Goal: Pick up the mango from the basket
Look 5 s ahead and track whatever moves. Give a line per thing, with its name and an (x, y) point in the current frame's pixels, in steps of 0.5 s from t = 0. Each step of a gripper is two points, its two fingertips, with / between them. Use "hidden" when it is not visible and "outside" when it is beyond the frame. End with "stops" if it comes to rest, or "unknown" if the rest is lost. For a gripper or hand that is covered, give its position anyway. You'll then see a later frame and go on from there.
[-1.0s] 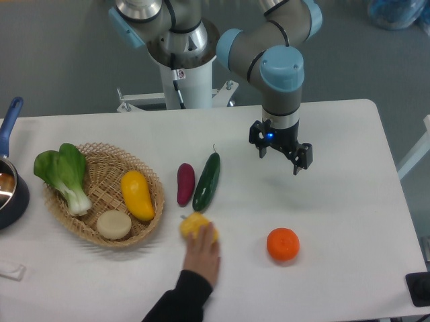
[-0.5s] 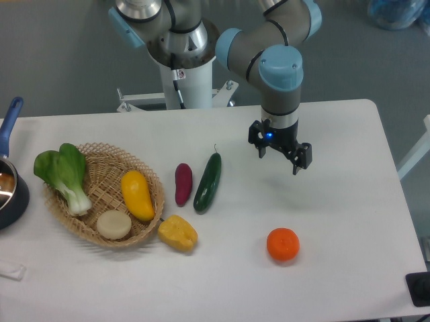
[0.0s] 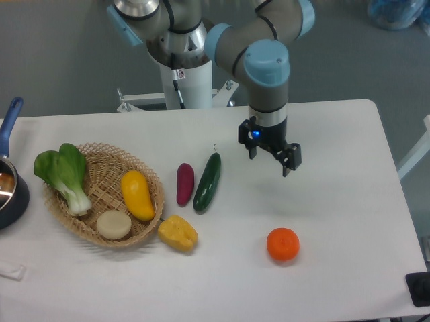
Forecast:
yellow mango: (137, 195) (137, 195) (137, 195) (137, 195) (137, 195) (137, 195) (136, 196) (134, 198) (131, 198) (144, 196) (224, 196)
round beige bun: (114, 224) (114, 224) (114, 224) (114, 224) (114, 224) (114, 224) (111, 224) (107, 223) (103, 222) (107, 223) (107, 223)
gripper: (286, 174)/(255, 158) (240, 179)/(207, 166) (180, 181)/(142, 174) (151, 186)/(115, 182) (153, 194)/(119, 191) (153, 195)/(119, 192) (150, 198)/(117, 194) (133, 205)/(131, 205) (131, 205)/(131, 205) (139, 197)/(139, 197) (224, 198)/(223, 198)

